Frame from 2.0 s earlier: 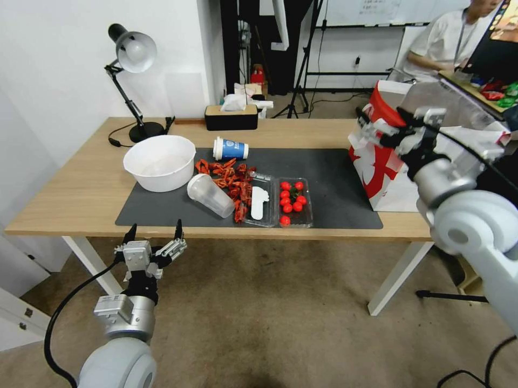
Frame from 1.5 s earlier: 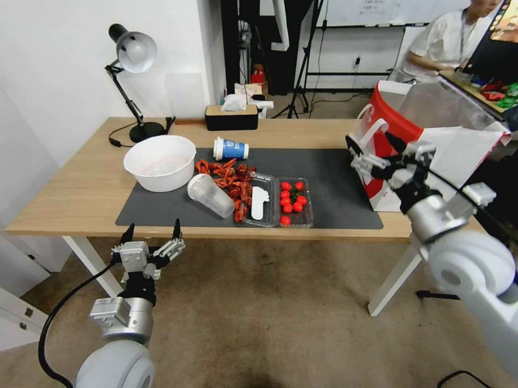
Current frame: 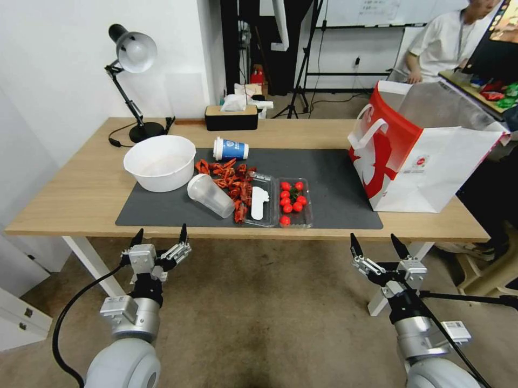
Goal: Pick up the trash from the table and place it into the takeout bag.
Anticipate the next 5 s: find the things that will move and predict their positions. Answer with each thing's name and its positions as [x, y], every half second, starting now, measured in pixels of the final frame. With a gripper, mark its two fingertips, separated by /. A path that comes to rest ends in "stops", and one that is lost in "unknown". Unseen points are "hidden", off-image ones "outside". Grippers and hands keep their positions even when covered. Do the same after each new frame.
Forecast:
clear plastic cup: [210, 196] [210, 196] [210, 196] [210, 196] [210, 196] [210, 196] [213, 193] [207, 187] [239, 128] [298, 77] [360, 66]
robot's left gripper: [144, 230]/[184, 225] [152, 212]/[186, 200] [177, 207]/[206, 191] [188, 197]/[217, 182] [190, 203]/[219, 188] [197, 202]/[224, 184] [207, 200]/[223, 189] [204, 190]/[210, 186] [231, 129]/[233, 128] [305, 75]/[307, 74] [367, 61]/[368, 61]
robot's right gripper: [393, 234]/[353, 233] [397, 233]/[357, 231] [389, 230]/[350, 229] [388, 231]/[349, 230] [391, 235]/[351, 234] [393, 239]/[352, 237] [401, 237]/[359, 235] [400, 238]/[358, 236] [401, 238]/[359, 236] [403, 240]/[360, 237] [406, 244]/[362, 241]

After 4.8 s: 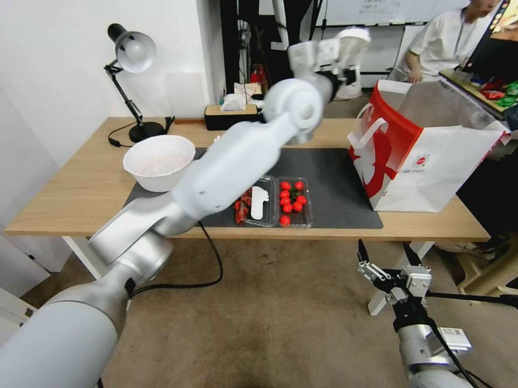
clear plastic cup: [350, 63] [376, 71] [403, 78] [429, 86] hidden hidden hidden hidden hidden hidden hidden
robot's left gripper: [356, 64]/[357, 63] [401, 70]/[402, 70] [429, 77]/[429, 77] [424, 92]/[429, 94] [407, 80]/[436, 91] [350, 84]/[391, 95] [256, 121]/[291, 131] [181, 172]/[217, 175] [145, 226]/[183, 222] [146, 236]/[184, 234] [152, 237]/[189, 236]
robot's right gripper: [405, 243]/[362, 239] [410, 247]/[365, 243] [415, 249]/[369, 245] [415, 248]/[369, 244] [413, 244]/[369, 241] [411, 244]/[368, 240] [405, 242]/[363, 240] [397, 241]/[356, 239] stops

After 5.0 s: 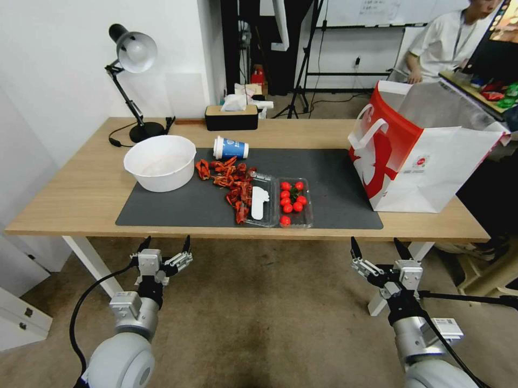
robot's left gripper: [152, 237]/[189, 236] [154, 211]/[190, 211] [160, 142]/[196, 149] [206, 99]/[237, 117] [243, 101]/[262, 125] [237, 109]/[246, 138] [237, 117]/[240, 146] [236, 124]/[237, 152] [235, 128]/[234, 156] [234, 131]/[233, 157] [230, 138]/[230, 156]
robot's right gripper: [395, 238]/[354, 237] [396, 239]/[354, 237] [397, 241]/[354, 239] [403, 245]/[358, 243] [409, 249]/[364, 247] [409, 249]/[364, 247] [410, 249]/[365, 247] [409, 250]/[364, 248] stops

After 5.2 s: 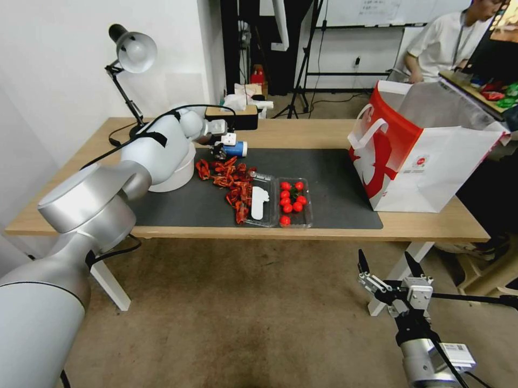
blue paper cup with white lid: [230, 149] [235, 142] [299, 86] [422, 55] [444, 85] hidden hidden hidden hidden hidden hidden
robot's left gripper: [229, 142]/[229, 157] [232, 141]/[233, 147] [285, 90]/[286, 95] [419, 58]/[422, 63] [438, 87]/[440, 92] [439, 89]/[444, 104] [424, 72]/[437, 108] [339, 68]/[362, 102] [259, 86]/[287, 112] [171, 121]/[207, 138] [124, 169]/[167, 175]
robot's right gripper: [406, 252]/[362, 249] [407, 252]/[362, 250] [405, 251]/[360, 248] [406, 253]/[361, 250] [407, 254]/[362, 251] [408, 254]/[363, 250] [409, 252]/[363, 249] [408, 249]/[362, 246] [402, 246]/[358, 244] [398, 246]/[354, 244] [396, 245]/[352, 244]

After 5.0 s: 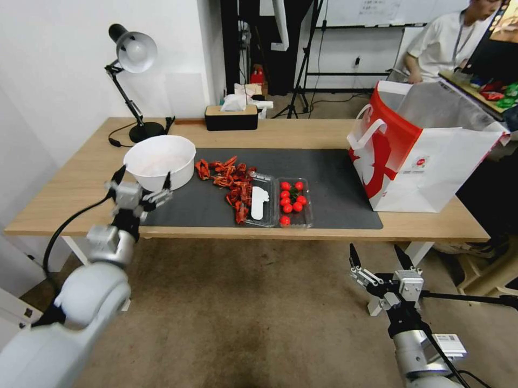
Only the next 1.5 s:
robot's left gripper: [124, 169]/[167, 175] [120, 229]/[163, 227] [128, 238]/[169, 236] [131, 239]/[171, 236]
robot's right gripper: [396, 245]/[352, 244] [390, 244]/[348, 244] [372, 242]/[333, 246] [369, 241]/[332, 245]

